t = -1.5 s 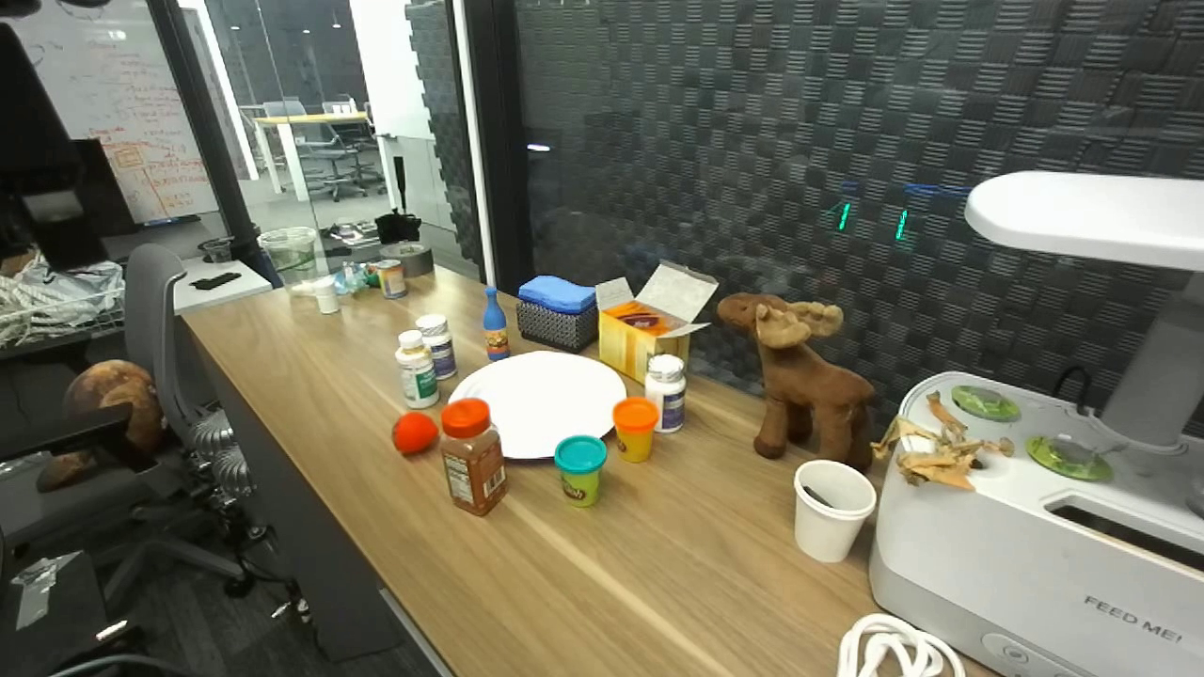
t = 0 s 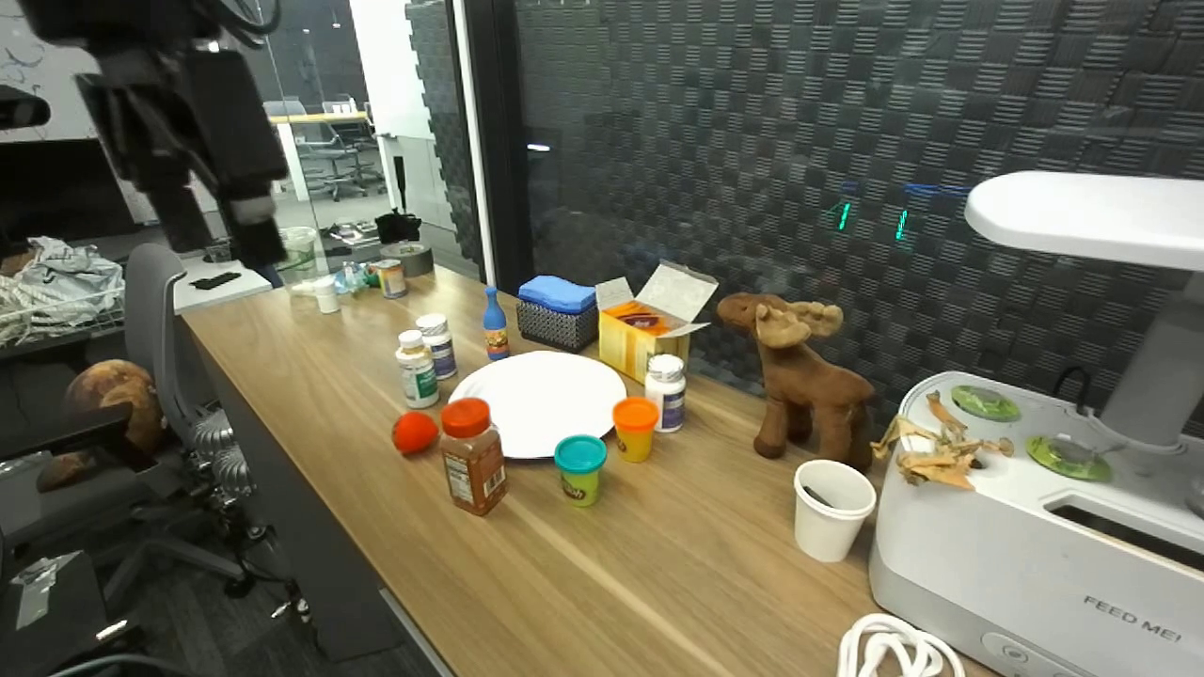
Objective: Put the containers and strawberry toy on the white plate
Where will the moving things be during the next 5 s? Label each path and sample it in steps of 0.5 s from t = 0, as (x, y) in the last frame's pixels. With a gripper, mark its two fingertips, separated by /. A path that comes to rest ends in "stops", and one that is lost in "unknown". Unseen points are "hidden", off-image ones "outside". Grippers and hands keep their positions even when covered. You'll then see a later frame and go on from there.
white bottle with purple label: (664, 393) (664, 393) (664, 393) (664, 393) (664, 393) (664, 393) (657, 388) (638, 357) (600, 276) (528, 317) (539, 339)
gripper: (267, 262)/(199, 250) (467, 329)/(397, 313) (572, 348)/(507, 334) (638, 354)/(573, 341) (650, 385)/(590, 367) (678, 388)/(618, 369) (673, 374)/(639, 364) (664, 348)/(636, 344) (607, 255)/(580, 253) (533, 298)/(508, 289) (563, 328)/(537, 321)

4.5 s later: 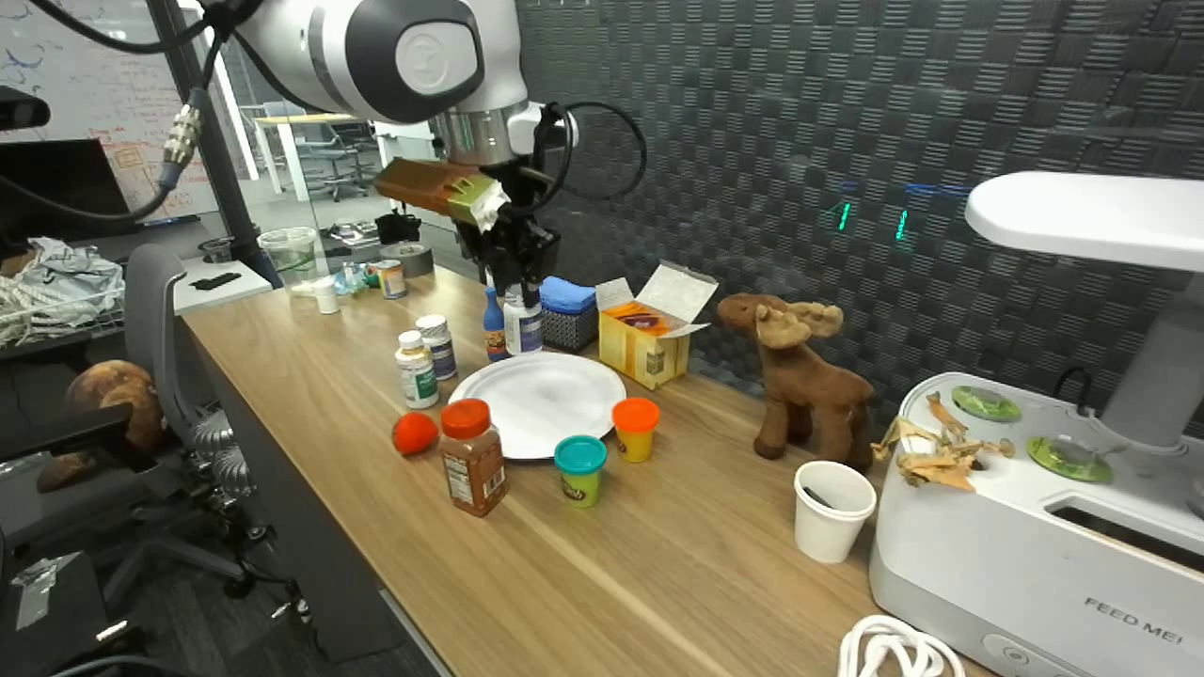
white bottle with purple label: (523, 320) (540, 341) (560, 360) (563, 366) stops
gripper: (532, 301)/(507, 292) (564, 328)/(539, 321) (568, 342)/(544, 334) (568, 356)/(544, 347) (566, 315)/(517, 302) (569, 263)/(506, 256) (570, 304)/(500, 294) (570, 310)/(501, 299) (615, 395)/(546, 374) (645, 448)/(578, 423) (667, 439)/(601, 415)

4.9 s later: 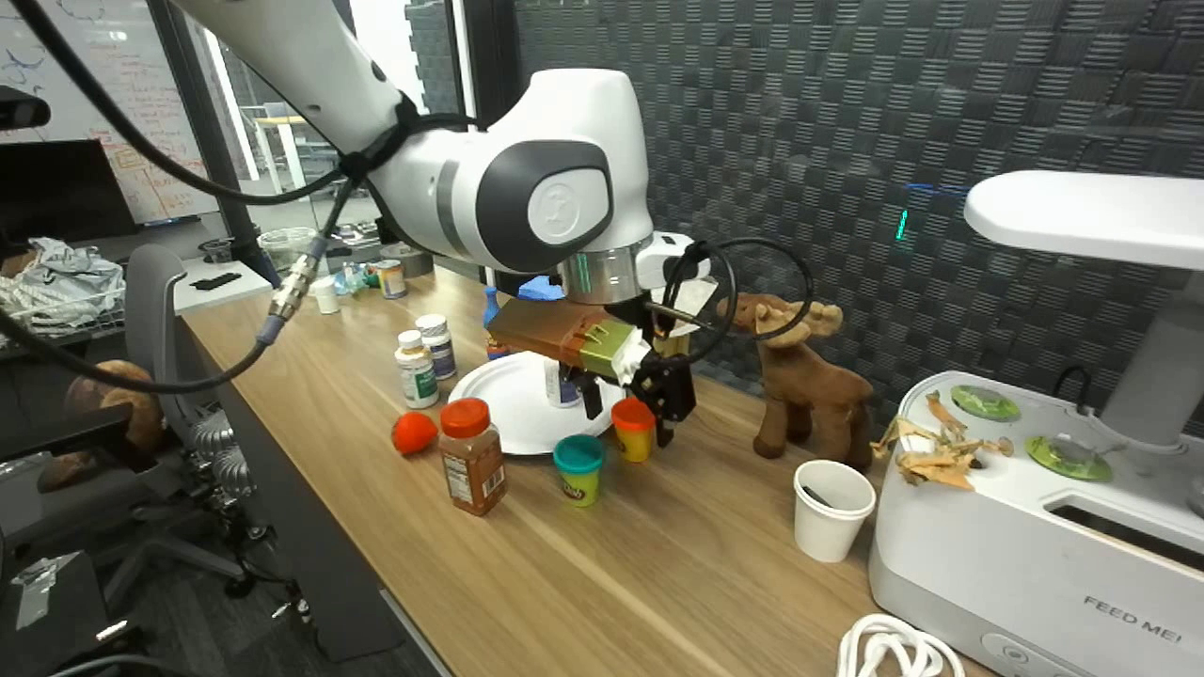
Play-Doh tub with orange lid: (634, 429) (633, 420) (619, 378) (581, 388) (548, 397) (556, 397) (564, 397) stops
gripper: (662, 442)/(596, 419) (658, 432)/(617, 418) (638, 379)/(603, 368) (597, 374)/(564, 363) (568, 394)/(532, 385) (573, 392)/(537, 386) (583, 395)/(546, 392) (592, 394)/(544, 391) (599, 360)/(535, 350) (561, 388)/(513, 353) (550, 450)/(523, 398)

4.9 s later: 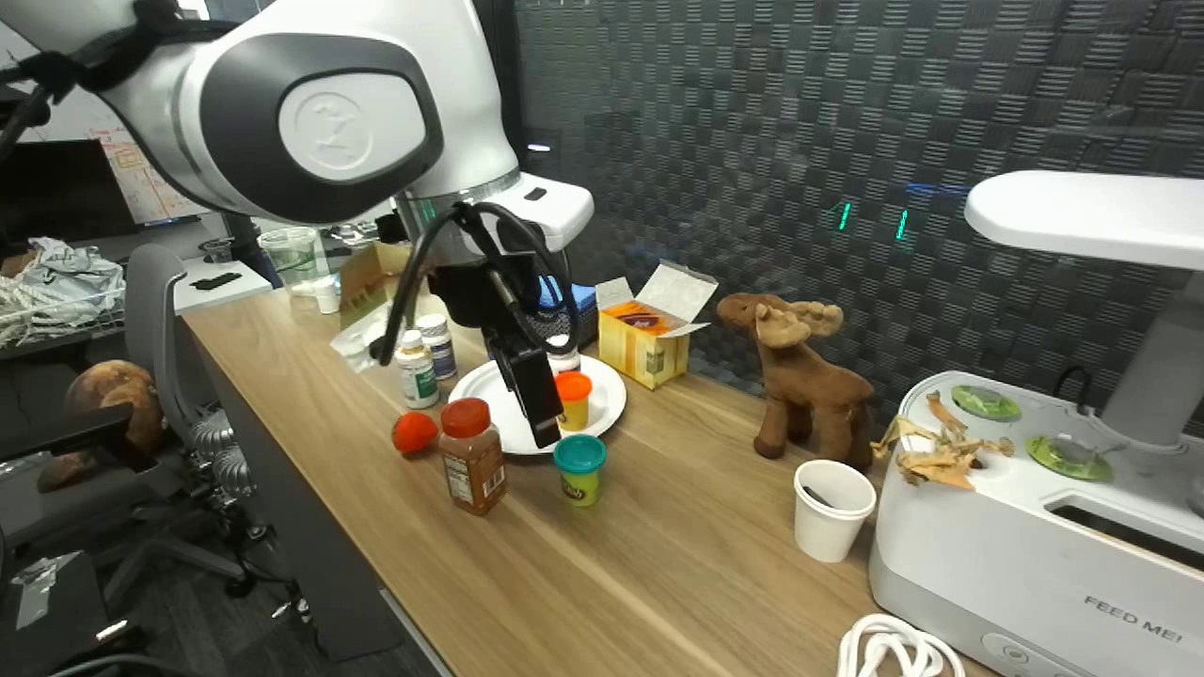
Play-Doh tub with teal lid: (579, 470) (579, 470) (579, 470) (573, 446) (566, 417) (530, 389) (500, 393) (511, 412) (525, 410) stops
gripper: (547, 439)/(517, 390) (557, 469)/(533, 414) (582, 483)/(560, 428) (606, 489)/(593, 456) (599, 445)/(585, 417) (550, 390)/(533, 370) (522, 393)/(503, 376) (535, 410)/(515, 392) (550, 408)/(529, 391) (554, 405)/(528, 386) (553, 371)/(512, 345)

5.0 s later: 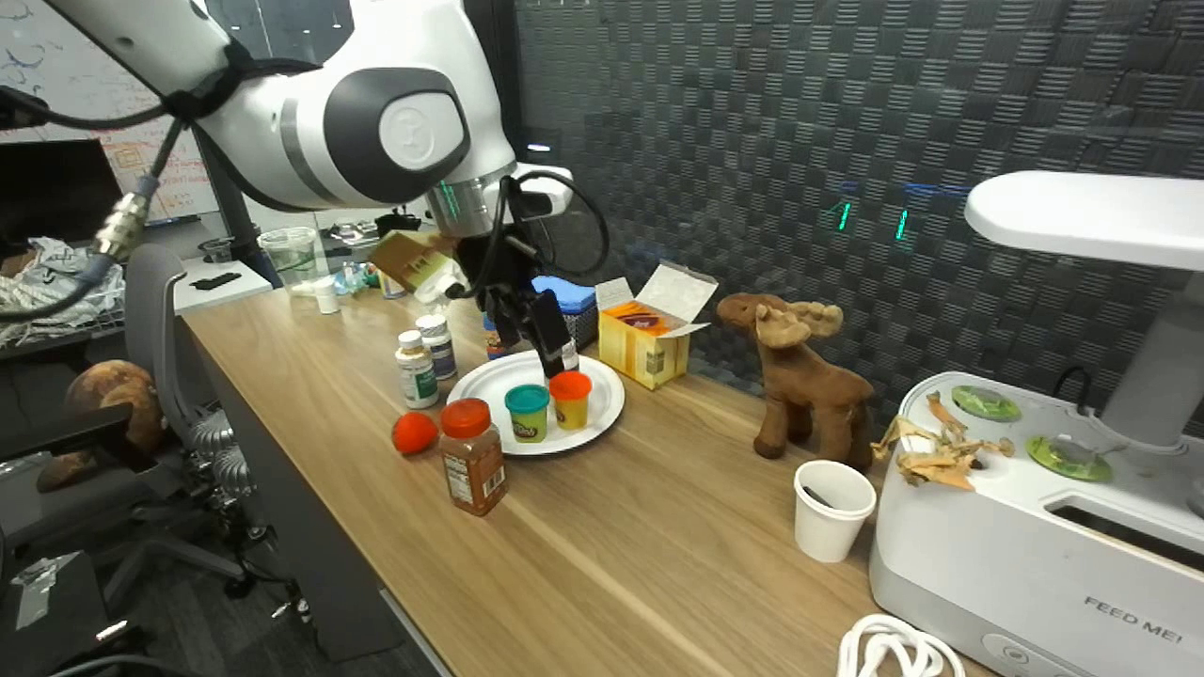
white bottle with green label: (416, 370) (416, 370) (416, 370) (416, 370) (424, 370) (436, 350) (473, 336) (510, 347) (532, 355) (543, 351) (549, 350)
gripper: (553, 371)/(512, 345) (482, 312)/(440, 289) (418, 328)/(370, 307) (430, 353)/(387, 334) (426, 353)/(409, 348) (436, 335)/(421, 331) (478, 312)/(463, 308) (510, 336)/(496, 330) (537, 340)/(523, 334) (549, 337)/(534, 332) (555, 333)/(524, 324)

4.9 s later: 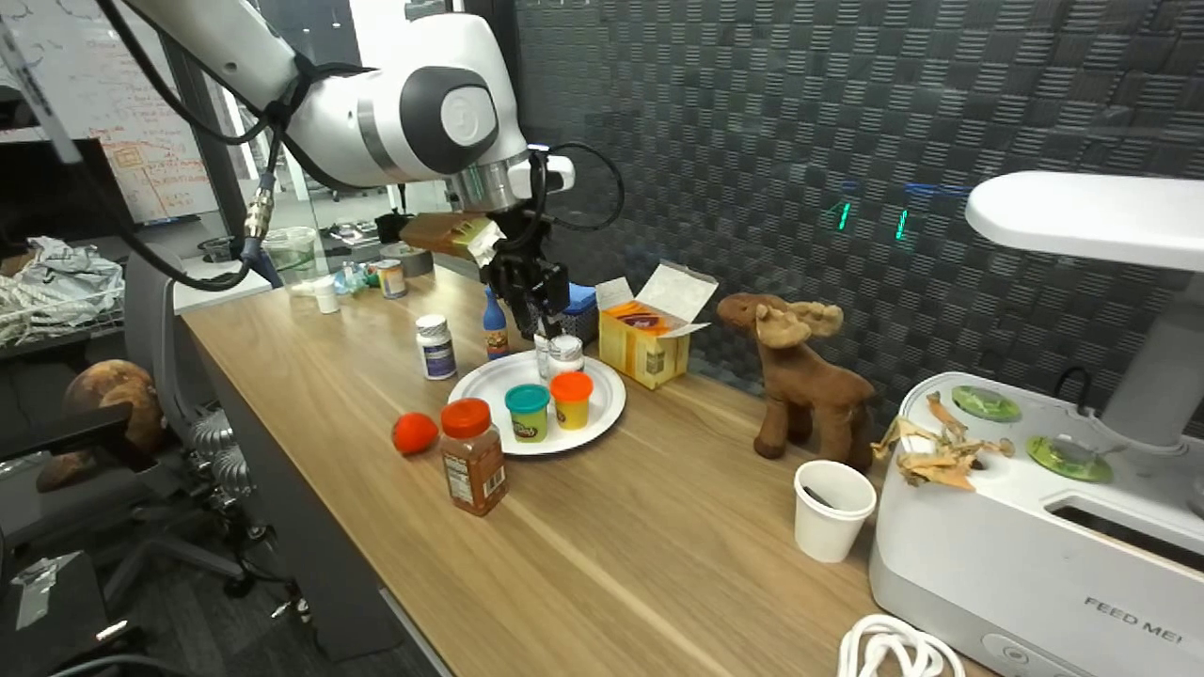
white bottle with purple label: (436, 348) (436, 348) (436, 348) (436, 348) (437, 348) (438, 348) (438, 346) (445, 325) (459, 322) (475, 344) (492, 366)
gripper: (554, 336)/(526, 327) (536, 292)/(492, 285) (486, 284)/(445, 277) (466, 315)/(431, 303) (446, 332)/(417, 313) (443, 338)/(426, 326) (441, 337)/(427, 327) (445, 317)/(430, 307) (466, 307)/(451, 297) (495, 338)/(481, 327) (500, 358)/(484, 347)

